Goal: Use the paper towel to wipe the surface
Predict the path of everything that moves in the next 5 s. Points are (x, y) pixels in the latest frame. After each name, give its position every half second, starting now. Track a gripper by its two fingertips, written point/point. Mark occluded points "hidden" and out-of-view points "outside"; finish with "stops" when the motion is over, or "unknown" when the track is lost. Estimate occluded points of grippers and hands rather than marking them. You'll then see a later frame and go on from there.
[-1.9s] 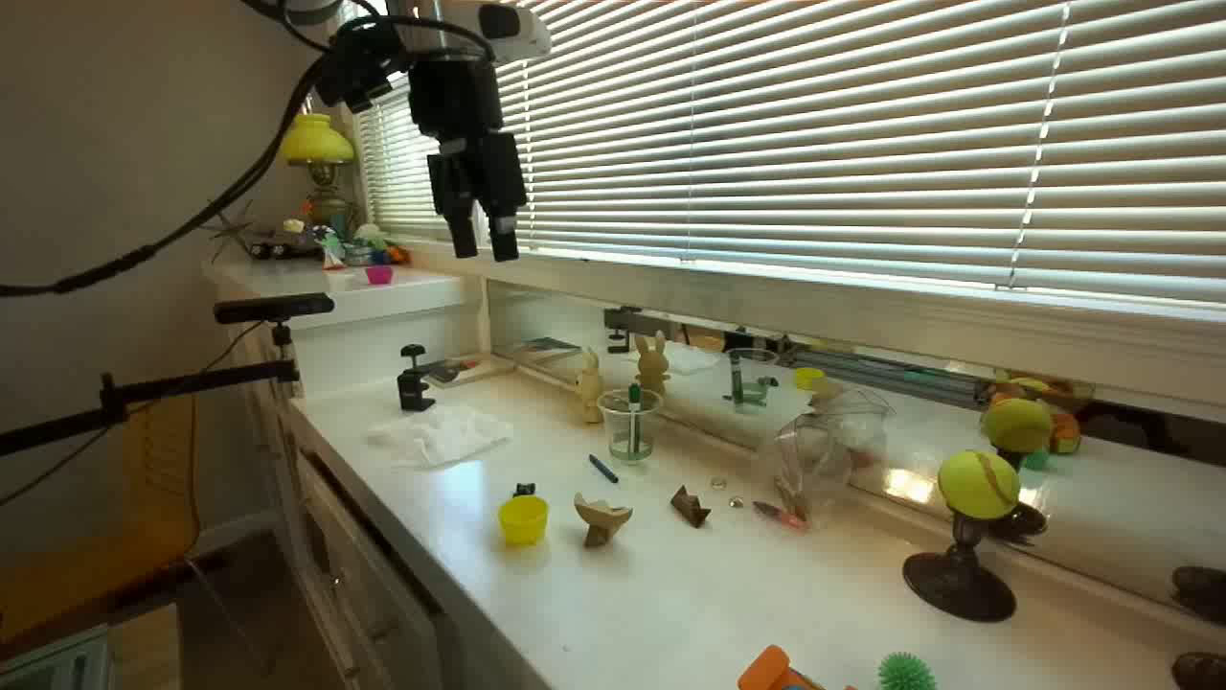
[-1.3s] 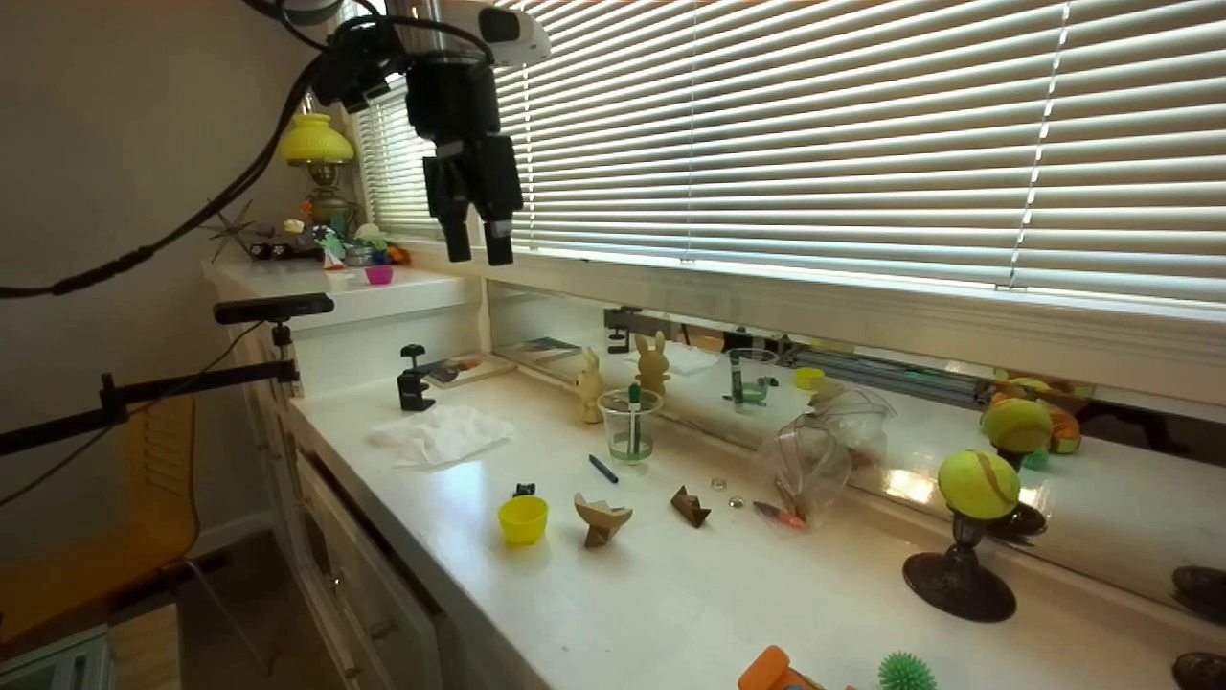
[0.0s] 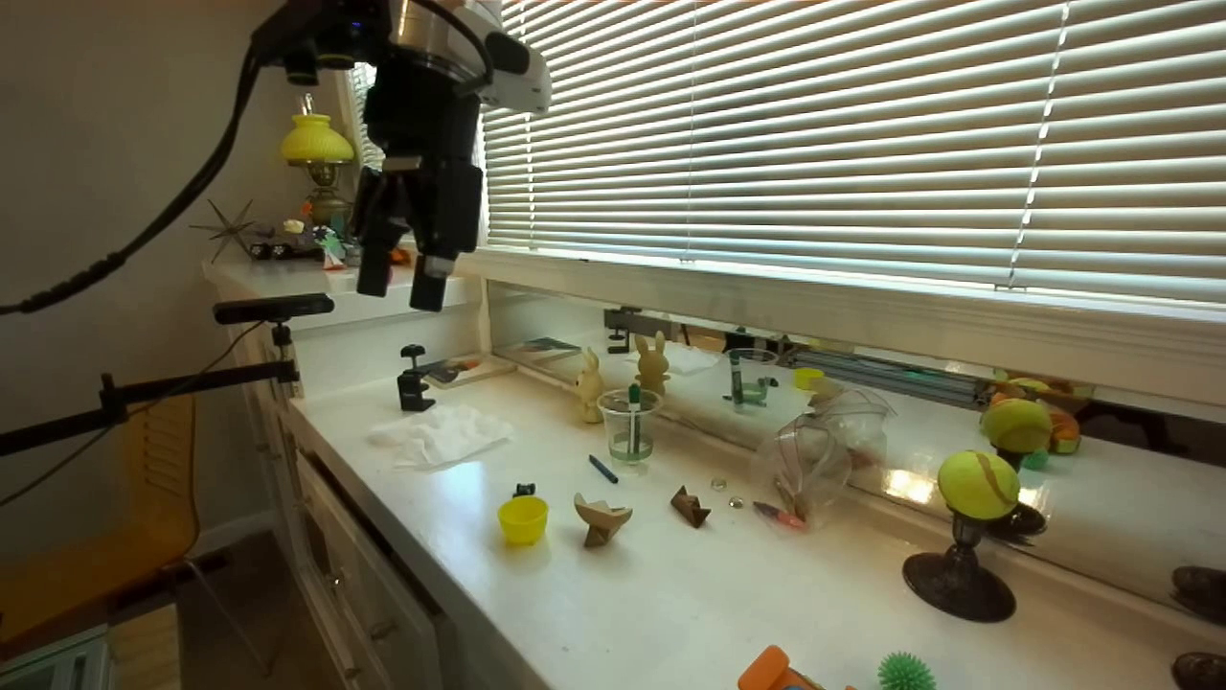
gripper: (424, 308)/(375, 297) (424, 308)/(375, 297) (424, 308)/(375, 297) (451, 320)/(399, 307) (492, 326)/(437, 320) (494, 327)/(439, 321) (489, 339)/(441, 330) (475, 349)/(442, 335) (476, 354)/(443, 339) (470, 379)/(436, 363) (459, 396)/(429, 379)

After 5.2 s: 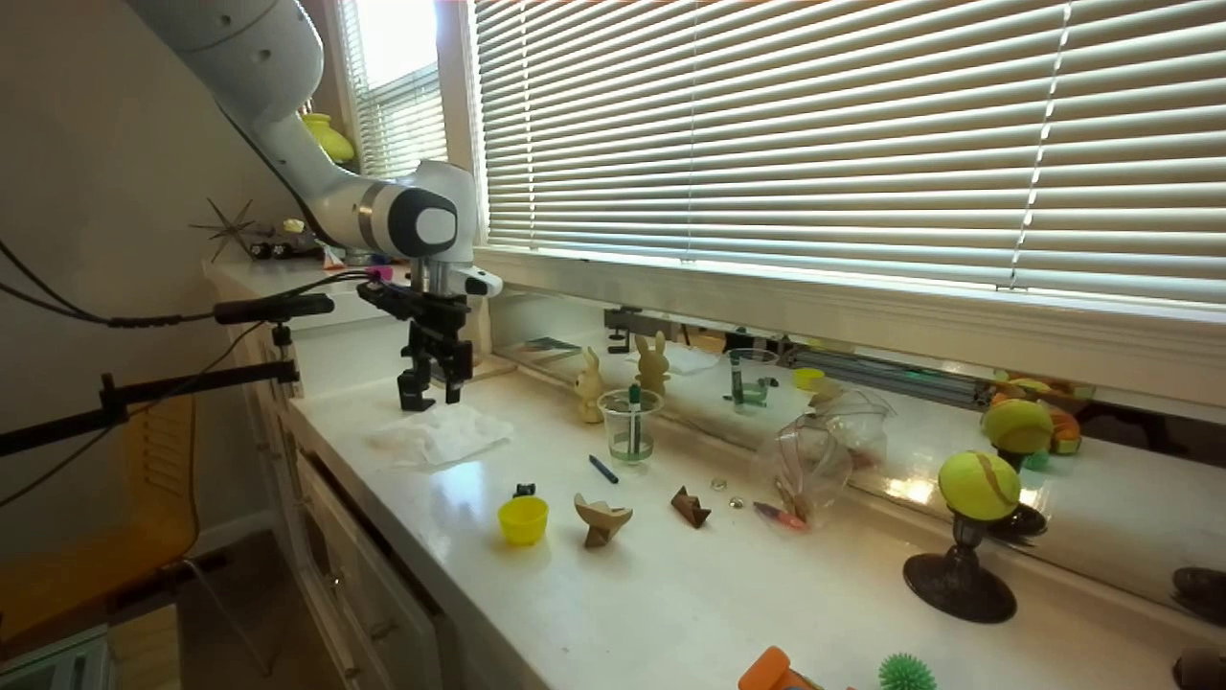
white paper towel: (441, 435) (441, 435) (441, 435) (441, 435) (442, 439) (452, 445) (472, 449) (472, 457) (463, 444) (454, 419) (477, 411)
gripper: (452, 402)/(426, 385) (455, 407)/(431, 389) (461, 429)/(446, 409) (458, 443)/(448, 425) (457, 446)/(453, 438) (464, 444)/(464, 444) (490, 431)/(491, 431) (482, 461)/(483, 460) (471, 439)/(471, 439) (464, 413)/(464, 412) (494, 395)/(494, 395)

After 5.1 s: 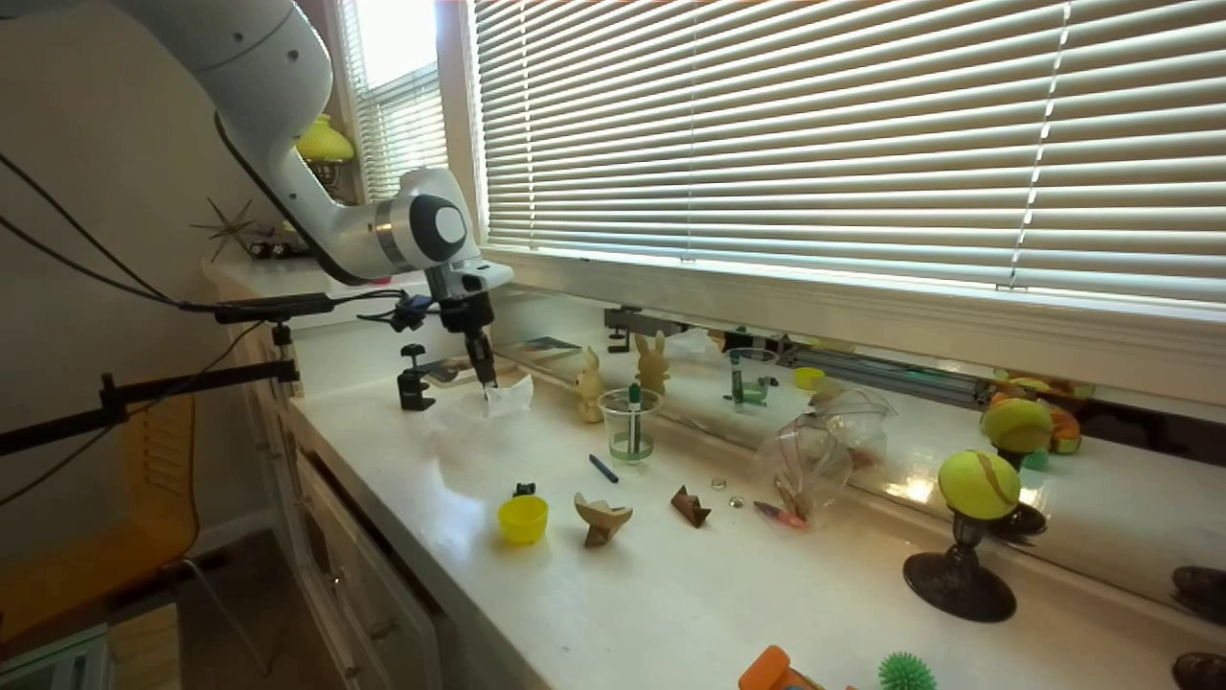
white paper towel: (481, 410) (479, 459) (468, 449) (459, 435) (471, 410) (480, 395) (474, 422) (468, 449) (463, 457) (457, 448) (452, 441)
gripper: (495, 399)/(495, 399) (492, 445)/(492, 445) (478, 451)/(478, 451) (468, 437)/(468, 437) (470, 408)/(470, 408) (500, 372)/(499, 371) (506, 410)/(506, 409) (488, 447)/(488, 447) (470, 455)/(470, 455) (465, 443)/(465, 443) (465, 428)/(464, 422)

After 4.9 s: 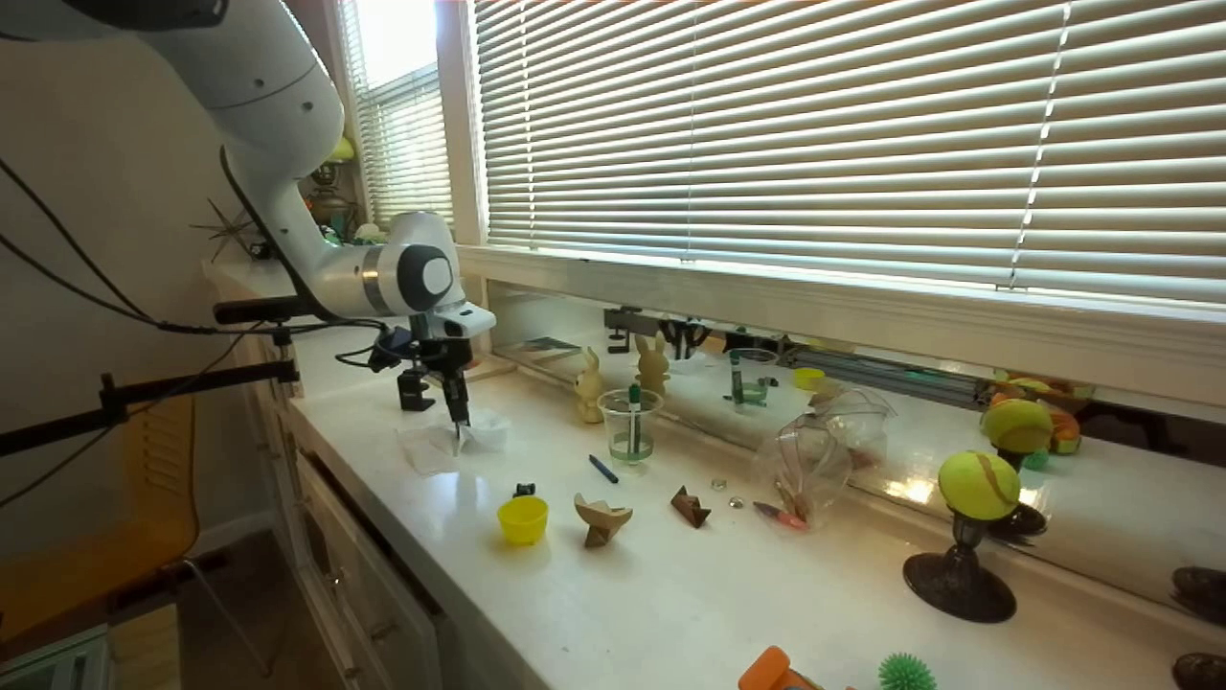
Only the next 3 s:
gripper: (466, 435)/(465, 430) (438, 368)/(437, 360) (454, 361)/(452, 353) (457, 367)/(450, 359) (479, 372)/(463, 364) (493, 375)/(469, 366) (492, 376)/(465, 367)

